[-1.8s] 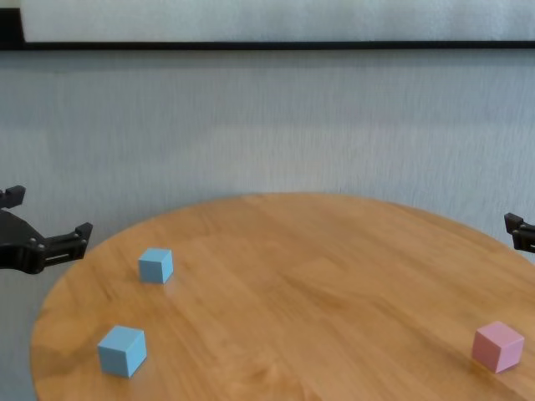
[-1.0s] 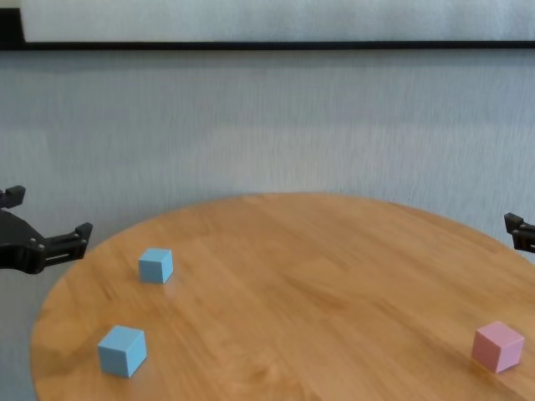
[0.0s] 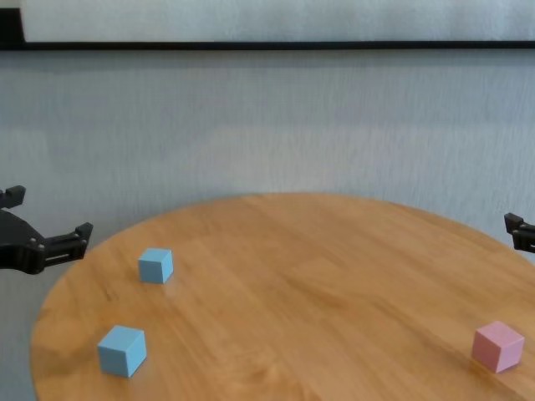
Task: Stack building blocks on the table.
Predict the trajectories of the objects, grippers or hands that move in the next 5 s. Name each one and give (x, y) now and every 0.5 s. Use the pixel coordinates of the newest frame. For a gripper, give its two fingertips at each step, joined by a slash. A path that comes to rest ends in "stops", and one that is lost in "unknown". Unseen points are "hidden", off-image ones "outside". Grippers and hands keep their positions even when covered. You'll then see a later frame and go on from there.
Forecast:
left gripper: (21, 194)/(88, 230) (24, 186)/(87, 226) (33, 192)/(91, 235) (52, 220)/(104, 263) (68, 246)/(117, 289) (94, 262)/(141, 307) (109, 281)/(153, 327) (110, 294)/(153, 340) (110, 300)/(152, 346) (113, 307)/(154, 352) (113, 315)/(153, 359)

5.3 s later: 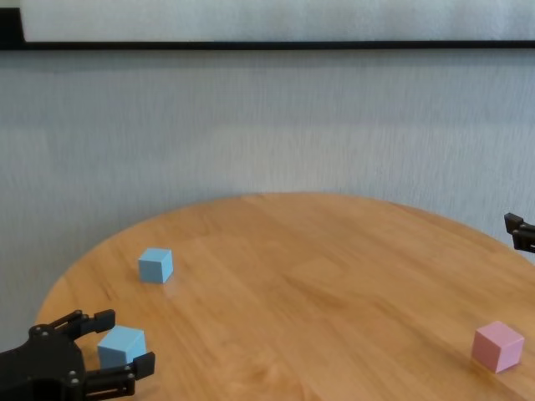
light blue cube: (122, 351) (122, 351) (122, 351) (124, 353) (124, 354) (124, 330) (148, 288) (187, 261) (224, 267) (258, 288) (276, 294)
left gripper: (111, 319)/(150, 363) (113, 323)/(153, 366) (117, 327)/(155, 369) (124, 333)/(152, 364) (126, 334)/(150, 360) (126, 312)/(151, 337) (150, 271)/(174, 297) (189, 244)/(212, 270) (225, 251)/(247, 276) (259, 273)/(282, 299) (277, 280)/(300, 306)

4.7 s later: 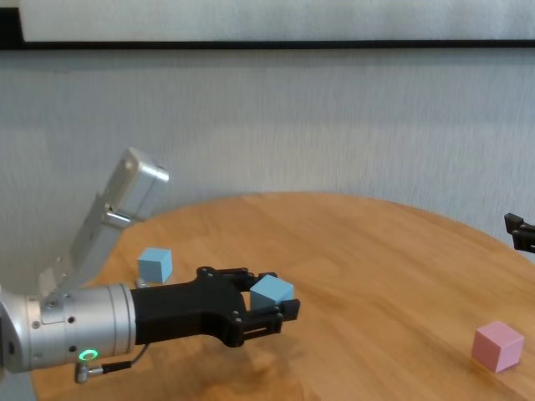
light blue cube: (272, 297) (279, 293) (286, 289) (290, 307) (286, 326) (279, 333) stops
left gripper: (273, 282)/(296, 308) (280, 278)/(302, 305) (286, 275)/(308, 301) (292, 282)/(315, 310) (291, 283)/(322, 319) (274, 271)/(311, 315) (237, 240)/(275, 281) (184, 235)/(225, 274) (147, 245)/(190, 284) (139, 251)/(183, 290) (141, 249)/(185, 288)
right gripper: (510, 221)/(533, 192) (510, 221)/(533, 192) (510, 221)/(533, 192) (510, 221)/(533, 192) (510, 221)/(533, 192) (510, 221)/(533, 192) (510, 221)/(533, 192) (510, 221)/(533, 192) (510, 221)/(533, 192) (508, 206)/(533, 177) outside

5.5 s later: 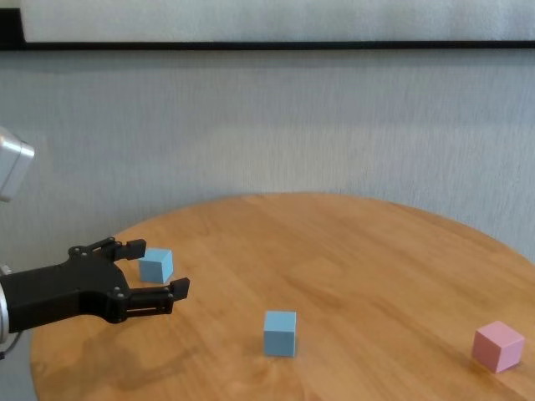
right gripper: outside outside outside outside (512, 352)/(533, 320) (501, 363)/(533, 330) (487, 368)/(533, 335) (475, 363)/(533, 331) (469, 355)/(533, 324) (467, 353)/(533, 323) (463, 353)/(529, 323)

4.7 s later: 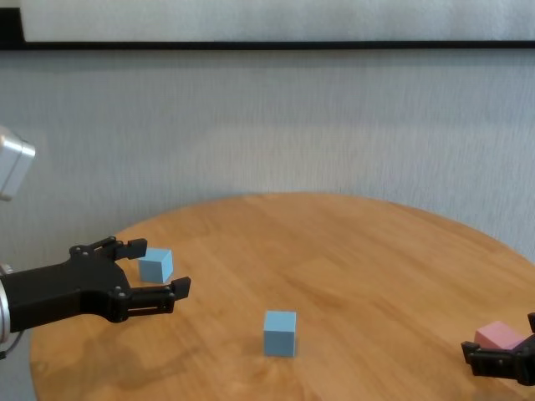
pink cube: (497, 347) (497, 347) (498, 346) (499, 346) (503, 346) (458, 318) (408, 311) (357, 304) (325, 306) (310, 306) (295, 305)
right gripper: (466, 351)/(532, 322) (463, 352)/(529, 323) (468, 350)/(528, 325) (476, 347)/(523, 328) (485, 345)/(516, 332) (441, 320)/(471, 304) (391, 313)/(420, 297) (341, 306)/(368, 289) (309, 309)/(336, 290) (294, 310)/(321, 291) (279, 308)/(307, 291)

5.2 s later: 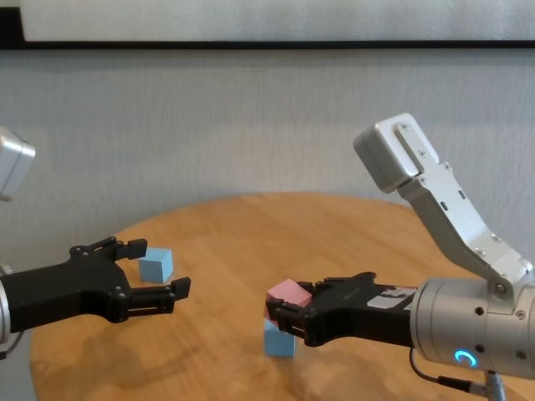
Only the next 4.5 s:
pink cube: (288, 304) (285, 308) (284, 305) (283, 304) (281, 303) (281, 303) (281, 303) (278, 305) stops
right gripper: (271, 307)/(300, 290) (268, 311)/(297, 294) (267, 309)/(297, 292) (266, 308)/(295, 291) (264, 307)/(293, 290) (264, 306)/(293, 290) (264, 306)/(293, 289) (257, 308)/(295, 286) (249, 308)/(300, 279) (263, 272)/(323, 243)

